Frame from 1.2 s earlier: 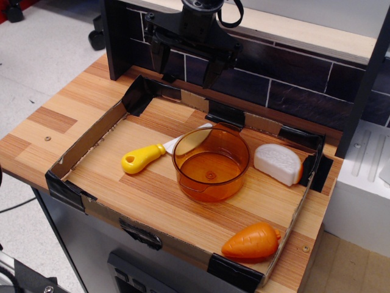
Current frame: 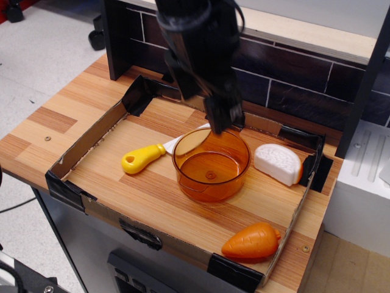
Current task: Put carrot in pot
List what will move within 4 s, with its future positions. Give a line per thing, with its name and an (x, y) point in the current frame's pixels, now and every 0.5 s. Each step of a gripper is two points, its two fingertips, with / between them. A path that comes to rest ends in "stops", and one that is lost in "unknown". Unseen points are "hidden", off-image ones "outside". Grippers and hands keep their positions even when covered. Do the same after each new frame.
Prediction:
orange toy carrot: (252, 242) (252, 242) (252, 242) (252, 242) (251, 242) (250, 228) (248, 154) (221, 141) (205, 161)
black robot gripper: (186, 102)/(218, 134) (221, 138)/(231, 185) (245, 179)/(245, 230) (253, 210)/(249, 259) (253, 222)/(250, 264) (251, 216)/(251, 251) (244, 144)/(252, 178) (215, 131)/(225, 163) (195, 121)/(209, 161)

